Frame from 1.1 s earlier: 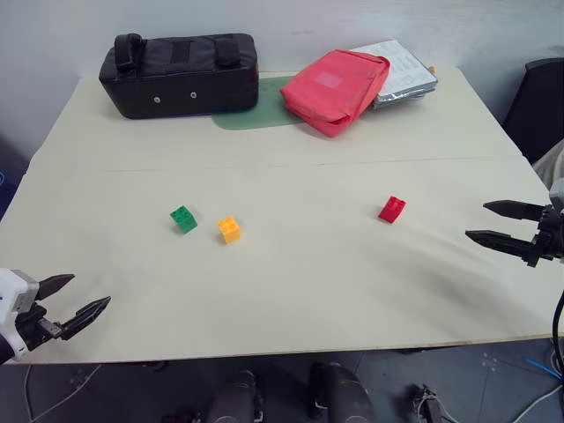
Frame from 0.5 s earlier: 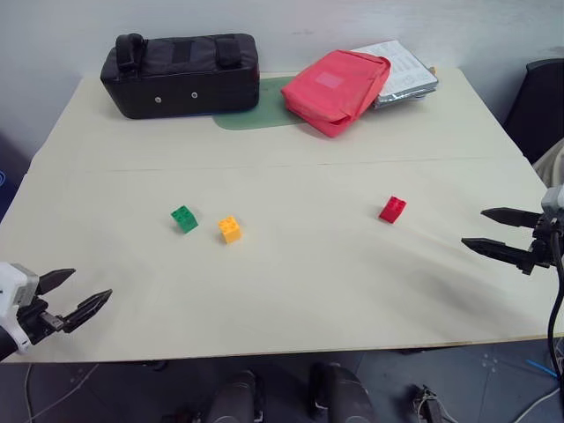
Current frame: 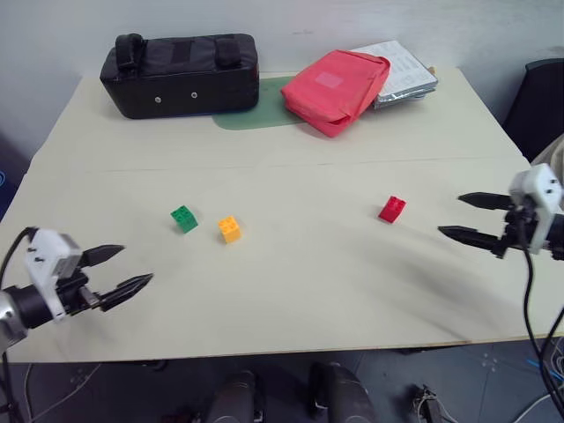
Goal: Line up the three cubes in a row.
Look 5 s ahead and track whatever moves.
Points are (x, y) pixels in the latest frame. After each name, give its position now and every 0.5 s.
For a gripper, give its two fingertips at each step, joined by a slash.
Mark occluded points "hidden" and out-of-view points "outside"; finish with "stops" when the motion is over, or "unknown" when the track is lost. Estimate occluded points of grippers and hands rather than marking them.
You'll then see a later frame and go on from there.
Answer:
red cube: (392, 210) (389, 208) (375, 237) (361, 274) (353, 293) (354, 294) stops
left gripper: (124, 247)/(153, 274) (234, 218)/(243, 264) (246, 231)/(247, 280) (254, 248)/(248, 300) (251, 254)/(246, 305) (199, 260)/(211, 301) (155, 251)/(180, 283) (177, 215)/(198, 245) (181, 201)/(200, 226) (186, 207)/(203, 226) (190, 215)/(202, 232)
right gripper: (457, 197)/(437, 228) (397, 194)/(380, 219) (381, 225)/(371, 250) (363, 262)/(360, 287) (352, 276)/(355, 308) (360, 249)/(364, 294) (374, 219)/(374, 266) (368, 221)/(365, 270) (364, 221)/(359, 271) (362, 220)/(357, 271) (364, 228)/(361, 279)

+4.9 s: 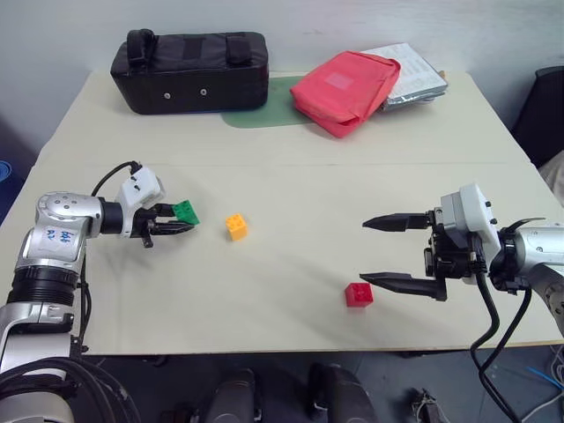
green cube: (186, 213) (224, 243) (262, 272) (293, 295) stops
yellow cube: (236, 226) (236, 226) (236, 226) (236, 226) (234, 227) (234, 227) (234, 227) (234, 225) (233, 228) (222, 281) (229, 281)
left gripper: (182, 210)/(195, 226) (222, 238)/(230, 256) (261, 266)/(266, 285) (293, 287)/(293, 308) (254, 268)/(260, 308) (179, 246)/(193, 281) (194, 216)/(211, 244) (220, 215)/(233, 235) (235, 218)/(244, 234) (232, 272)/(227, 295) (237, 271)/(234, 293)
right gripper: (362, 225)/(359, 275) (369, 243)/(369, 294) (375, 261)/(379, 313) (379, 277)/(386, 330) (378, 267)/(383, 318) (372, 236)/(373, 285) (369, 229)/(368, 277) (372, 229)/(368, 276) (374, 229)/(368, 278) (370, 256)/(372, 307) (370, 260)/(371, 311)

